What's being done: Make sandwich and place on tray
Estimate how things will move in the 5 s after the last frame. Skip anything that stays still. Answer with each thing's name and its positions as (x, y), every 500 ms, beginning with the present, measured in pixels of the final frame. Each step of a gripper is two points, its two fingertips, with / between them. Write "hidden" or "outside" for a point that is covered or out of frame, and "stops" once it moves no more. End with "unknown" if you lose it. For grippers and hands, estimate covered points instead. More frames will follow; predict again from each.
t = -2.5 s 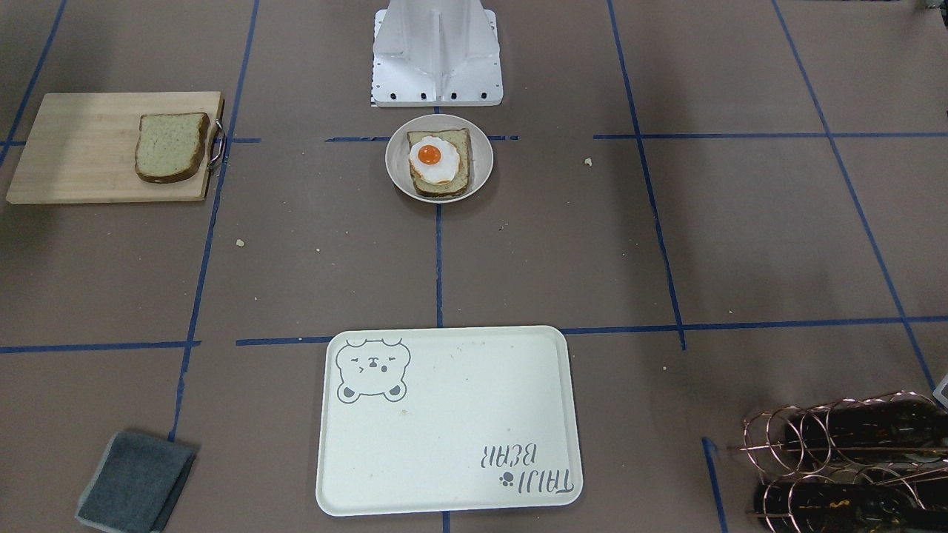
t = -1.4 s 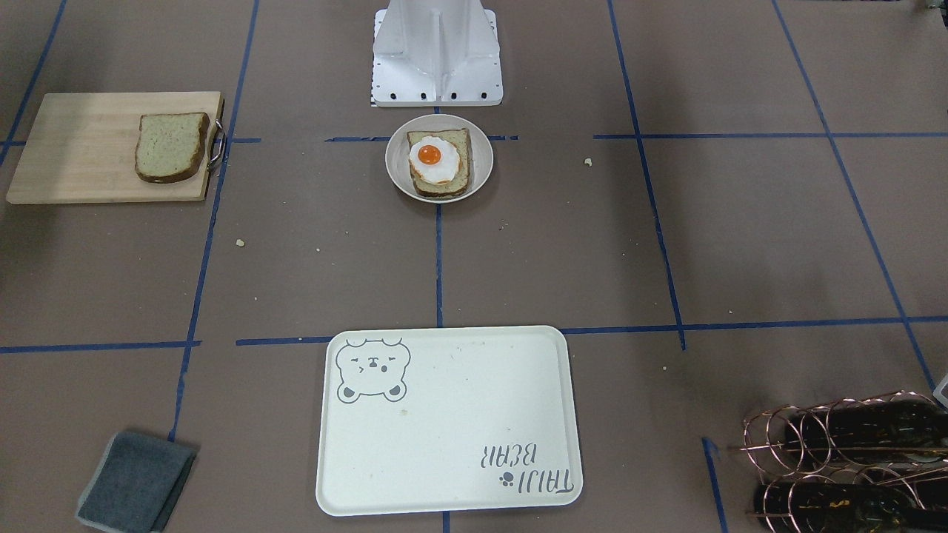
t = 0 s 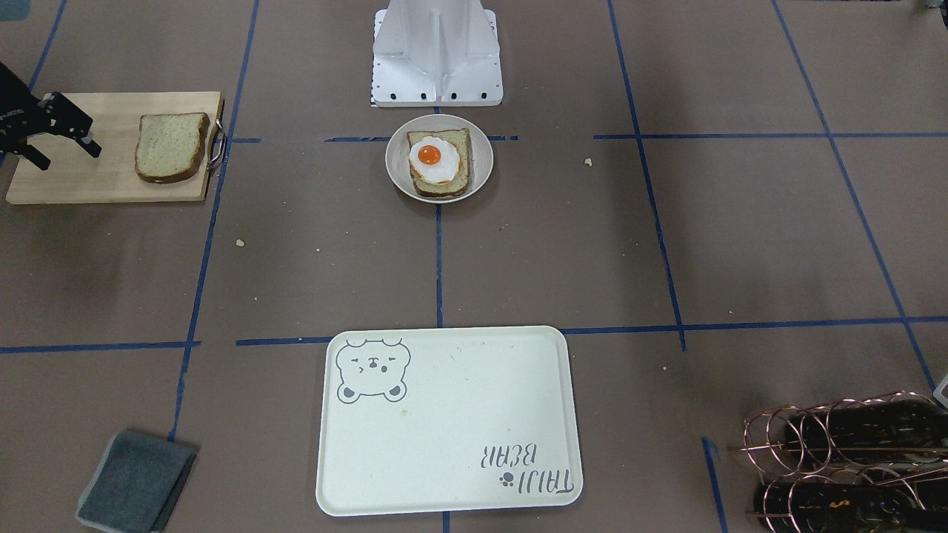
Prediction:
slice of bread: (172, 147) (172, 147) (172, 147) (172, 147) (172, 147) (183, 141) (234, 133) (322, 127) (386, 131) (426, 144) (442, 152)
robot's right gripper: (123, 157)/(78, 167) (143, 155)/(105, 163) (156, 152)/(123, 159) (160, 150)/(131, 157) (157, 152)/(139, 156) (154, 151)/(151, 152) (184, 123)/(181, 124) (273, 118)/(272, 119) (392, 123)/(390, 124) (416, 140)/(414, 141) (419, 146)/(401, 154)

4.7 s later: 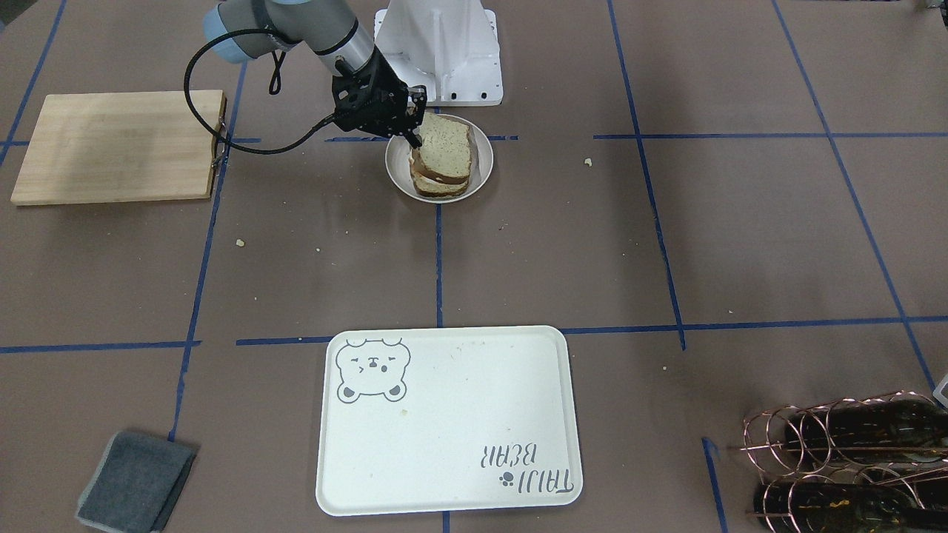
slice of bread: (443, 150) (441, 153) (440, 155) (440, 155) (440, 155) (440, 155) (440, 155) (437, 149) (434, 142) (431, 134) (429, 185)
round white plate: (438, 158) (438, 158) (438, 158) (438, 158) (438, 158) (438, 158) (438, 158) (438, 156) (437, 153) (436, 150) (433, 202)
slice of bread: (440, 161) (440, 161) (440, 161) (440, 161) (440, 161) (440, 161) (440, 161) (438, 158) (436, 155) (434, 151) (432, 203)
robot's left gripper: outside outside outside outside (851, 176)/(793, 140) (664, 166)/(618, 143) (555, 160)/(526, 152) (514, 165)/(490, 159) (499, 151)/(481, 147) (486, 148)/(484, 147) (490, 159)/(488, 158)
robot's right gripper: (416, 145)/(413, 146) (409, 157)/(377, 168) (307, 210)/(252, 221) (92, 212)/(23, 228) outside outside outside outside stops

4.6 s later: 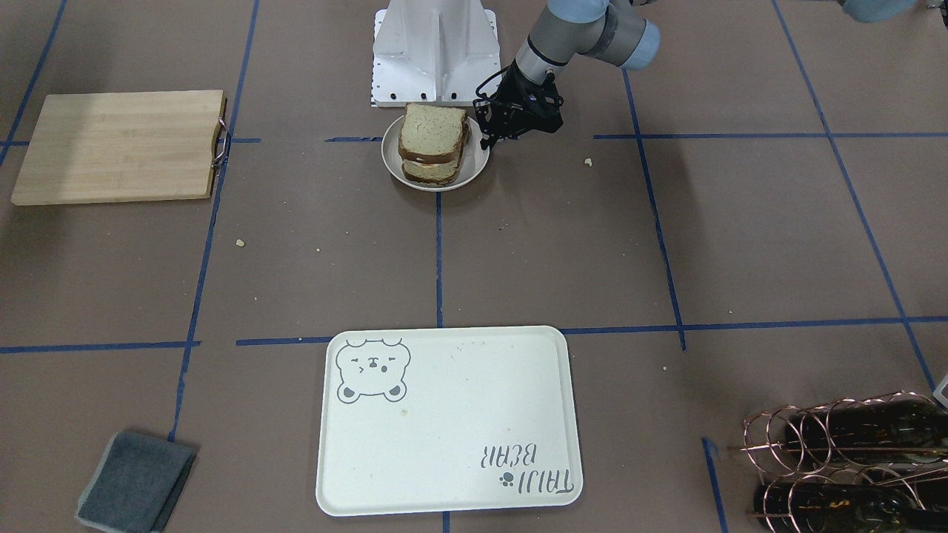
slice of bread: (431, 133) (429, 193) (426, 253) (426, 328) (430, 384) (436, 389) stops
round white plate: (436, 150) (433, 211) (431, 272) (431, 348) (435, 402) stops
slice of bread: (434, 151) (432, 212) (429, 272) (429, 347) (433, 401) stops
robot's left gripper: (485, 147)/(484, 147) (492, 163)/(490, 163) (495, 226)/(492, 226) (491, 341)/(488, 341) (500, 383)/(497, 383) (555, 376)/(514, 370) (671, 293)/(612, 273) (827, 216)/(766, 194) outside/(912, 153) outside outside

